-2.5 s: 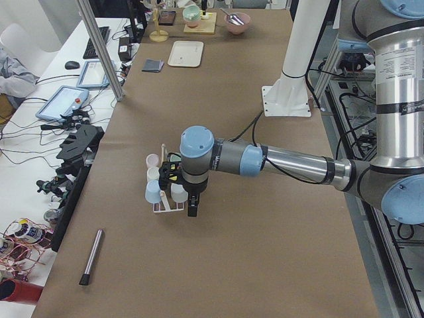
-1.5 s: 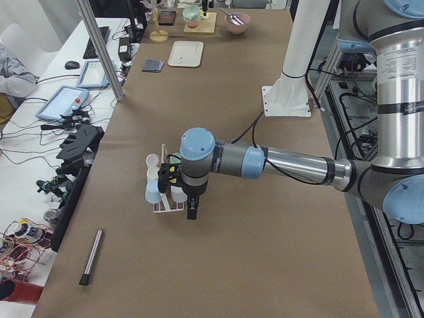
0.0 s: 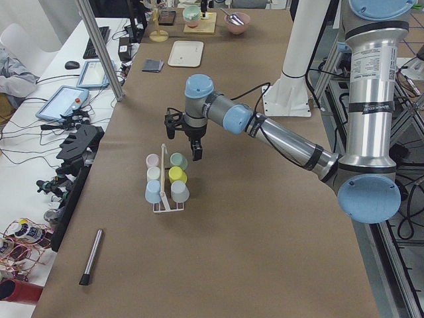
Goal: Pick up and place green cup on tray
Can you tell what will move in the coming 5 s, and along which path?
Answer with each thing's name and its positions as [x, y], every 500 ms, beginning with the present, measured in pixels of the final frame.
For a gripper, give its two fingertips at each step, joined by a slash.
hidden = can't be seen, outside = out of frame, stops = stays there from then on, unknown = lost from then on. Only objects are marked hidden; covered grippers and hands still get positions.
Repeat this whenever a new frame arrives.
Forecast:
robot's left gripper: [196, 159]/[193, 141] [208, 148]/[203, 132] [217, 144]/[213, 131] [221, 144]/[217, 131] [222, 144]/[217, 131] [221, 138]/[220, 125] [216, 146]/[223, 136] [205, 146]/[219, 146] [210, 125]/[223, 135] [210, 114]/[222, 128] [205, 123]/[216, 137]
robot's right gripper: [205, 18]/[207, 12] [201, 25]/[202, 20] [198, 36]/[199, 31] [196, 42]/[197, 37] [197, 44]/[198, 39] [198, 44]/[198, 41] [198, 44]/[198, 42] [198, 43]/[198, 42] [197, 43]/[197, 42] [195, 42]/[195, 42] [192, 42]/[192, 42]

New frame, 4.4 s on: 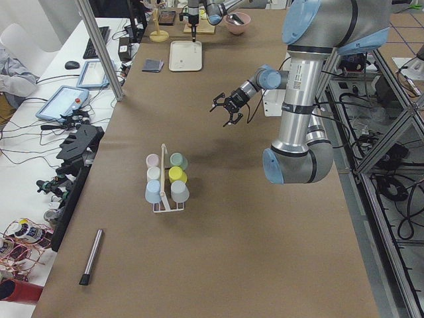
cream rectangular tray: [185, 56] [181, 57] [177, 59] [177, 67] [178, 76] [180, 86] [183, 95] [186, 98] [188, 97] [190, 97] [192, 98]
robot's left gripper: [211, 114]/[223, 127] [206, 121]/[217, 135] [203, 125]/[212, 138] [199, 143]/[207, 157] [196, 150]/[203, 164] [195, 152]/[201, 167] [193, 152]/[200, 167] [188, 153]/[195, 168] [184, 155]/[191, 170] [178, 151]/[185, 166] [175, 152]/[182, 167]
robot's right gripper: [195, 42]/[195, 42] [193, 42]/[193, 42] [189, 44]/[189, 44] [188, 54]/[188, 54] [189, 67]/[189, 66] [194, 77]/[194, 77] [197, 82]/[197, 82] [200, 83]/[200, 83] [202, 80]/[202, 80] [205, 81]/[205, 81] [205, 82]/[206, 82]

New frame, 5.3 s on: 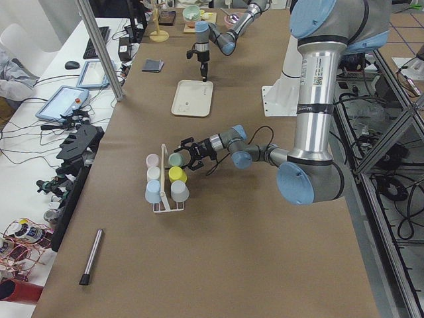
robot's right gripper: [206, 82]/[206, 81] [199, 75]/[201, 71] [197, 61]/[200, 56] [201, 50]/[200, 42] [200, 43]/[197, 34] [197, 42]/[195, 33] [196, 35]/[193, 26] [194, 28]/[192, 20] [198, 18]/[195, 10] [202, 12]/[200, 5] [202, 10]/[200, 4]

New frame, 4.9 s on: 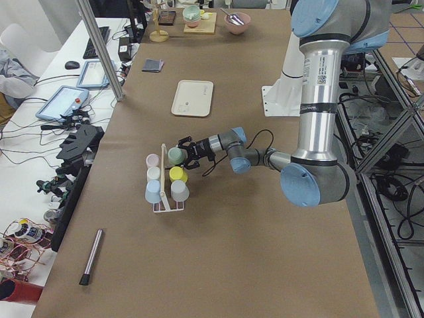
pale green cup: [177, 156] [177, 155] [178, 153] [179, 150] [177, 143] [176, 140] [177, 139] [179, 137] [180, 133] [182, 130] [189, 127]
robot's left gripper: [172, 153]/[175, 167] [172, 150]/[176, 165] [174, 151]/[178, 166] [174, 147]/[177, 162] [172, 141]/[175, 156] [171, 135]/[174, 149] [172, 134]/[175, 149] [172, 129]/[176, 144] [174, 125]/[179, 139] [177, 122]/[182, 134] [179, 118]/[186, 128]
robot's right gripper: [202, 10]/[200, 4] [205, 7]/[204, 1] [210, 5]/outside [207, 4]/outside [207, 5]/outside [209, 5]/[211, 0] [210, 6]/[212, 1] stops

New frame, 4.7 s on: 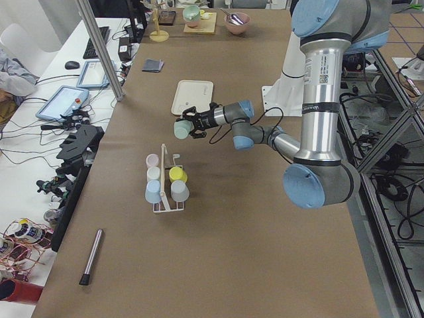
pale green cup: [182, 129] [192, 126] [202, 124] [203, 114] [202, 103] [200, 97] [197, 92] [195, 89] [193, 89] stops
robot's left gripper: [177, 121]/[183, 133] [184, 118]/[191, 126] [196, 118]/[204, 120] [197, 105]/[205, 104] [195, 98]/[202, 95] [193, 87]/[200, 84] [190, 85]/[197, 82] [187, 86]/[194, 83] [184, 87]/[191, 84] stops

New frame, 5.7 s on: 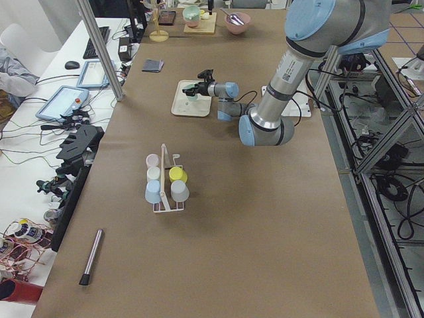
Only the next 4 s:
robot's left gripper: [184, 91]/[191, 87] [184, 92]/[191, 88] [183, 92]/[191, 87] [184, 92]/[191, 87] [184, 92]/[192, 86] [180, 89]/[190, 83] [174, 85]/[184, 79] [159, 83]/[170, 77] [140, 94]/[153, 85]
robot's right gripper: [212, 15]/[213, 10] [212, 15]/[213, 10] [212, 15]/[213, 9] [216, 14]/[216, 8] [216, 14]/[216, 8] [216, 14]/[217, 9] [216, 14]/[217, 9] [217, 12]/[217, 6] [218, 9]/[219, 3]

